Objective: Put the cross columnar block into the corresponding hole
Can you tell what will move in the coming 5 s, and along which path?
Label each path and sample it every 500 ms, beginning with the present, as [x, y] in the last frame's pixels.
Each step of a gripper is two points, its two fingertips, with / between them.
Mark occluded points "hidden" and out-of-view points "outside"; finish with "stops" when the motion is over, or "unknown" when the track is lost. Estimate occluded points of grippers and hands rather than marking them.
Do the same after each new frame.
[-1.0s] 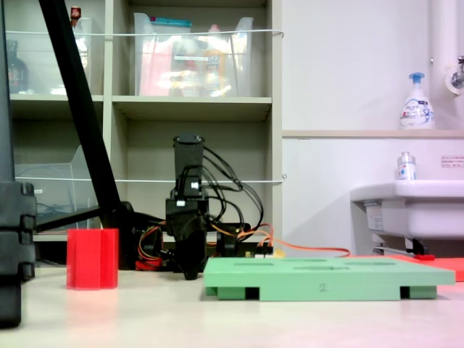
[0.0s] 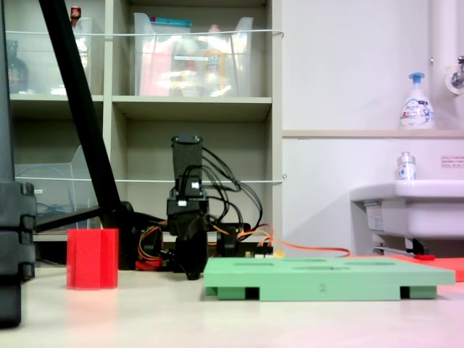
red cross-shaped block: [92, 259] [92, 259] [92, 259] [92, 259] [92, 259] [92, 259] [91, 255] [129, 218] [205, 203] [284, 221] [308, 229]
black robot gripper: [191, 276]/[194, 278] [159, 237]/[186, 237] [128, 198]/[178, 196] [89, 203]/[154, 225] [51, 207]/[130, 254] [36, 231]/[124, 273] [60, 245]/[123, 257] [102, 209]/[162, 218] [180, 193]/[238, 200] [254, 214]/[316, 214] [277, 224]/[339, 220]

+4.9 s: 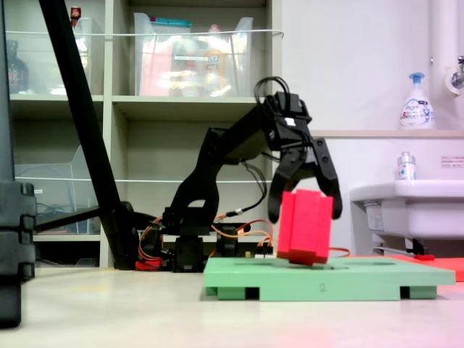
red cross-shaped block: [304, 227] [323, 236] [321, 232] [319, 228] [319, 230] [321, 232] [323, 242] [324, 254] [324, 262] stops
black robot gripper: [273, 222]/[336, 219] [292, 232]/[355, 225] [291, 228]/[353, 219] [289, 224]/[351, 214] [289, 222]/[351, 216] [291, 222]/[352, 219] [293, 233]/[355, 230] [280, 240]/[356, 245] [275, 177]/[333, 190] [224, 112]/[249, 119] [156, 109]/[187, 114]

